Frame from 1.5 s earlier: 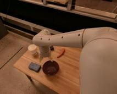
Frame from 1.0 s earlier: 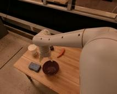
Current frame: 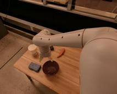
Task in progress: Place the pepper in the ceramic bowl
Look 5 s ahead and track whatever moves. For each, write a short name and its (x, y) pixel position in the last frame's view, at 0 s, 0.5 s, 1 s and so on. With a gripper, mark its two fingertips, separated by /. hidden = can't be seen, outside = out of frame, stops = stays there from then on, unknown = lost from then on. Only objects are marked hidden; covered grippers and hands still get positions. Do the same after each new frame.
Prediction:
robot's right gripper: (41, 62)/(52, 61) (41, 62)/(52, 61) (41, 62)/(52, 61) (41, 62)/(52, 61) (41, 62)/(52, 61) (43, 60)/(54, 59) (49, 60)/(60, 60) (57, 57)/(68, 59) (58, 54)/(69, 55) (58, 49)/(68, 50) (59, 47)/(68, 48)

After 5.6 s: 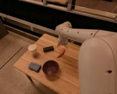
red chili pepper: (62, 53) (62, 53) (62, 53) (62, 53) (62, 53) (62, 54) (61, 54) (59, 52) (56, 52) (53, 54) (51, 56)
robot's right gripper: (57, 48)/(67, 50) (57, 51)/(67, 52) (58, 52)/(67, 54) (58, 53)/(67, 54) (58, 53)/(67, 55) (60, 54)/(64, 55) (61, 54)/(62, 54) (59, 52)/(60, 52) (56, 51)/(57, 51) (52, 54)/(53, 53) (50, 55)/(51, 55)

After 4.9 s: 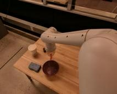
red chili pepper: (51, 55) (49, 58) (47, 60) (47, 63) (48, 66) (50, 68) (50, 70) (50, 71) stops
robot's right gripper: (51, 55)/(51, 55) (48, 56)/(49, 56) (46, 59)/(47, 59) (46, 61)/(47, 61) (48, 63)/(49, 63) (49, 65)/(50, 64) (50, 67)/(51, 67) (50, 69)/(52, 68) stops

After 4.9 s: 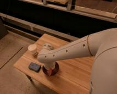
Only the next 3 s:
robot's right gripper: (50, 69)/(52, 68) (49, 69)/(53, 68) (45, 70)/(57, 67) (44, 70)/(57, 67) (45, 69)/(58, 65) (48, 68)/(62, 66) (49, 68)/(63, 66)

